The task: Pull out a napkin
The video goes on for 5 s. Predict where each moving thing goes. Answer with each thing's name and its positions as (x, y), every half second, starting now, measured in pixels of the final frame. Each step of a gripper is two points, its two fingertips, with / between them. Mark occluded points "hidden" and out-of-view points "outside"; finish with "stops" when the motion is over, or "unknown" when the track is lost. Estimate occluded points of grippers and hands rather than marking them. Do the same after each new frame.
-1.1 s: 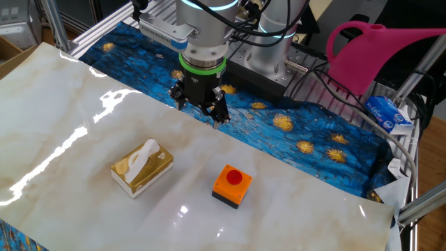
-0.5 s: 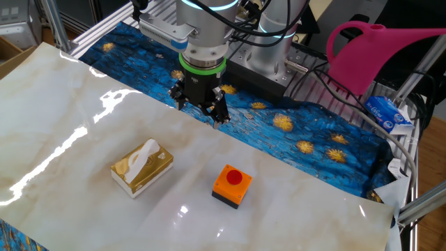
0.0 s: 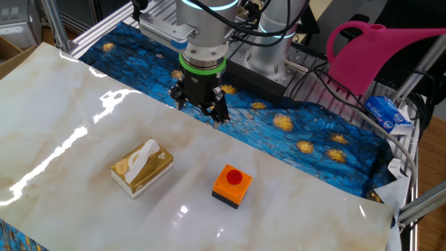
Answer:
gripper: (216, 126)/(182, 109) (215, 128)/(183, 109) (205, 126)/(192, 116) (199, 122)/(199, 121) (199, 122)/(199, 122) (199, 122)/(199, 122) (198, 121)/(197, 121) (184, 131)/(176, 122) (176, 144)/(153, 126) (167, 155)/(140, 136) (164, 157)/(138, 141)

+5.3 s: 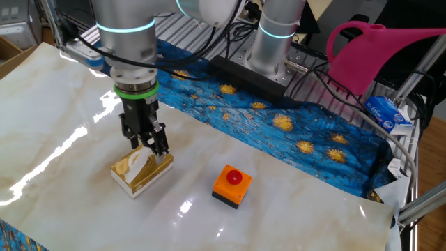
white paper napkin: (141, 160) (141, 160) (141, 160) (141, 160) (141, 156) (142, 152) (144, 141) (156, 128) (187, 125) (218, 118) (238, 103)
gripper: (159, 162)/(137, 149) (156, 166)/(135, 153) (157, 166)/(137, 152) (153, 165)/(142, 159) (147, 162)/(147, 162) (141, 149)/(141, 149) (139, 127)/(139, 127) (154, 108)/(154, 108) (183, 105)/(183, 105) (221, 93)/(221, 93) (238, 80)/(238, 80)

